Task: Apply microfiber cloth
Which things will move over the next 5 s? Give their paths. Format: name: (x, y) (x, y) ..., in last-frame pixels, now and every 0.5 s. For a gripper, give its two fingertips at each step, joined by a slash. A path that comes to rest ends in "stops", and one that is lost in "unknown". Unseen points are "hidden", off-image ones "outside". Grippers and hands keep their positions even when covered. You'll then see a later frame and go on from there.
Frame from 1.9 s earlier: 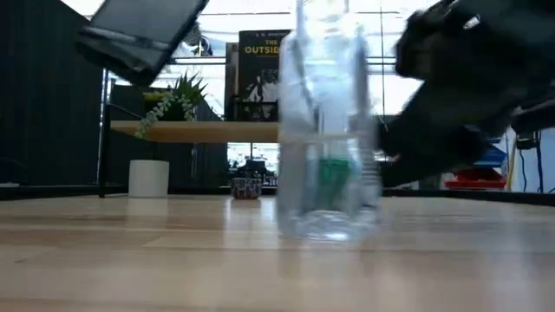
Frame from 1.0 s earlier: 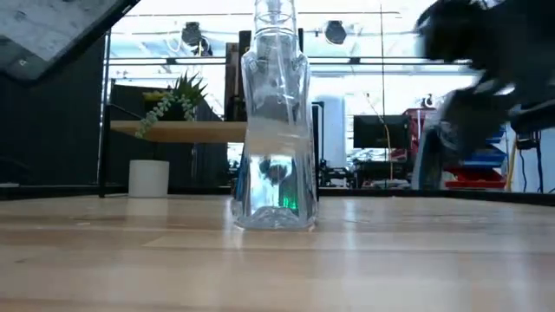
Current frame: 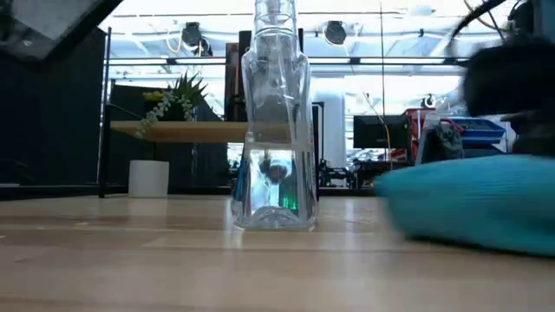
clear spray bottle: (274, 111) (270, 111) (249, 112) (239, 112) (268, 111) (273, 113) (274, 113) (278, 113) (273, 113) (269, 114) (265, 114)
black smartphone: (48, 9) (56, 16) (144, 10) (240, 8) (339, 20) (330, 29) (332, 23) (330, 25) (277, 75) (237, 81) (198, 87)
blue microfiber cloth: (494, 205) (408, 194) (381, 186) (370, 176) (409, 163) (408, 176) (411, 179) (415, 187) (409, 191) (408, 195) (408, 199)
left gripper: outside outside outside outside outside outside outside outside (312, 11)/(298, 26) (274, 20)/(261, 34) (236, 29)/(224, 42)
right gripper: (507, 186)/(494, 178) (429, 198)/(403, 189) (403, 177)/(377, 163) (390, 148)/(365, 131) (424, 100)/(402, 85) (419, 110)/(400, 96) (426, 102)/(406, 86) (440, 84)/(418, 62) (427, 111)/(417, 80) (405, 100)/(405, 71) (382, 89)/(392, 62)

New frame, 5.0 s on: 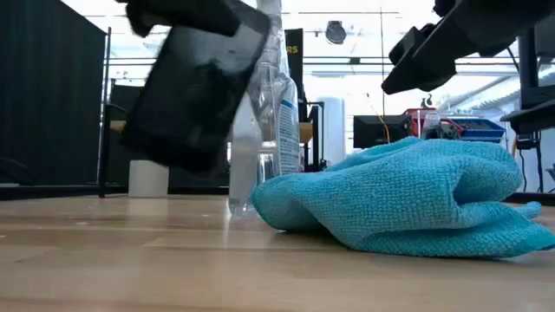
black smartphone: (198, 87) (198, 73) (266, 72) (318, 109) (333, 110) (348, 111) (354, 112) (356, 109) (356, 106) stops
blue microfiber cloth: (408, 199) (402, 200) (426, 200) (462, 195) (435, 190) (408, 184) (396, 155) (412, 167) (417, 162) (394, 124) (386, 146)
left gripper: (236, 29)/(224, 42) (217, 26)/(208, 40) outside (338, 40)/(325, 55) (347, 48)/(334, 63) (356, 56)/(343, 71) (360, 59)/(347, 74) (362, 52)/(349, 68) (364, 44)/(350, 62) stops
right gripper: (382, 89)/(392, 62) (393, 136)/(392, 107) (452, 153)/(442, 140) (492, 161)/(479, 145) (453, 141)/(442, 129) (414, 121)/(405, 112) (386, 81)/(380, 71) (389, 83)/(382, 72) (396, 69)/(387, 60) (376, 33)/(373, 22) (343, 63)/(348, 50)

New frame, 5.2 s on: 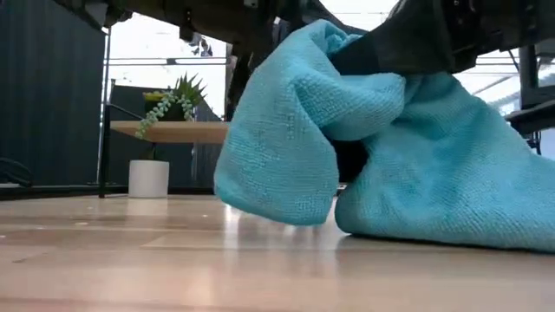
black smartphone: (352, 102) (354, 117) (363, 101) (373, 85) (375, 71) (375, 56) (382, 26) hidden hidden (364, 51) (364, 67)
blue microfiber cloth: (386, 146) (425, 143) (415, 137) (405, 131) (405, 147) (408, 169) (417, 140) (408, 91) (412, 121) (426, 142) (412, 72)
left gripper: (366, 42)/(351, 59) (378, 50)/(362, 69) (377, 35)/(362, 54) (375, 20)/(362, 39) (373, 12)/(361, 28) (371, 5)/(359, 17) outside outside outside outside outside
right gripper: (331, 64)/(338, 52) (415, 62)/(411, 52) (387, 51)/(388, 39) (359, 39)/(365, 27) (362, 56)/(370, 44) (374, 81)/(382, 68) (413, 90)/(416, 74) outside outside (409, 43)/(415, 28) outside

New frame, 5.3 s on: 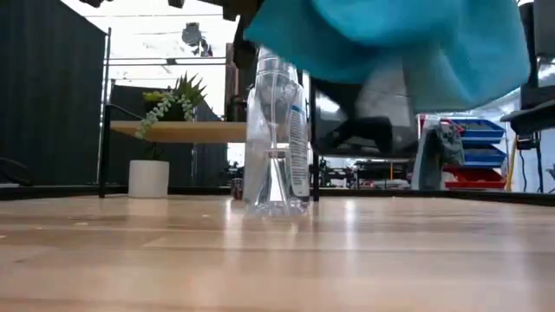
clear spray bottle: (277, 117) (277, 117) (277, 117) (277, 117) (277, 117) (277, 117) (277, 117) (277, 117) (277, 117) (281, 117) (291, 119)
black smartphone: (363, 76) (363, 71) (365, 68) (366, 74) (368, 62) hidden hidden hidden hidden (379, 74) (394, 132)
blue microfiber cloth: (403, 30) (407, 39) (421, 43) (403, 56) (494, 143) (469, 129) (443, 115) (475, 151) (521, 198) (547, 221) (545, 206)

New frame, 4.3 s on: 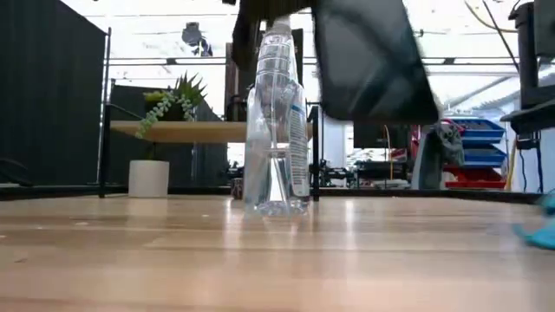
clear spray bottle: (277, 117) (287, 118) (298, 119) stops
black smartphone: (373, 50) (388, 109) (403, 167) (408, 200) (415, 151) (460, 28) (465, 58) (469, 88) (445, 117) (441, 158) (431, 181)
blue microfiber cloth: (548, 227) (546, 212) (543, 197) (541, 196) (538, 210) (531, 194) (530, 200) (529, 207) stops
left gripper: outside outside (389, 115)/(375, 128) (388, 125)/(373, 136) (397, 101)/(382, 115) outside outside (425, 30)/(401, 67) (426, 54)/(398, 88) (415, 85)/(389, 116) (416, 87)/(390, 117)
right gripper: outside outside outside outside outside outside outside (482, 100)/(473, 78) (462, 113)/(450, 95) (449, 158)/(440, 140) (436, 177)/(424, 167)

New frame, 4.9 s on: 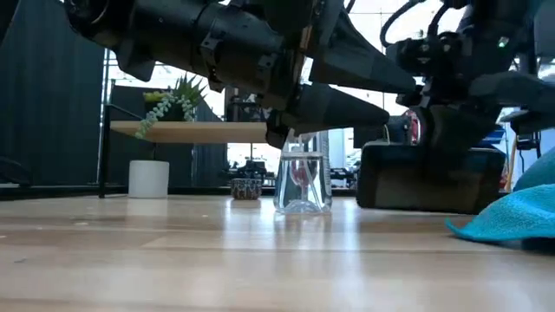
black smartphone: (431, 179) (430, 191) (428, 204) (428, 209) stops
blue microfiber cloth: (529, 210) (529, 210) (529, 210) (529, 210) (529, 210) (528, 212) (526, 217) (532, 231) stops
left gripper: (415, 88)/(389, 117) (416, 87)/(390, 117) (418, 87)/(391, 116) (401, 79)/(377, 107) (374, 66)/(353, 93) (361, 61)/(341, 87) (358, 62)/(338, 88) (311, 26)/(290, 26) (250, 69)/(238, 71) (239, 136)/(227, 135) (249, 133)/(248, 127)
right gripper: (436, 175)/(425, 165) (433, 186)/(420, 176) (430, 197)/(415, 188) (444, 178)/(427, 171) (467, 139)/(451, 136) outside outside outside (451, 92)/(446, 86) (390, 149)/(364, 152) (366, 144)/(350, 142)

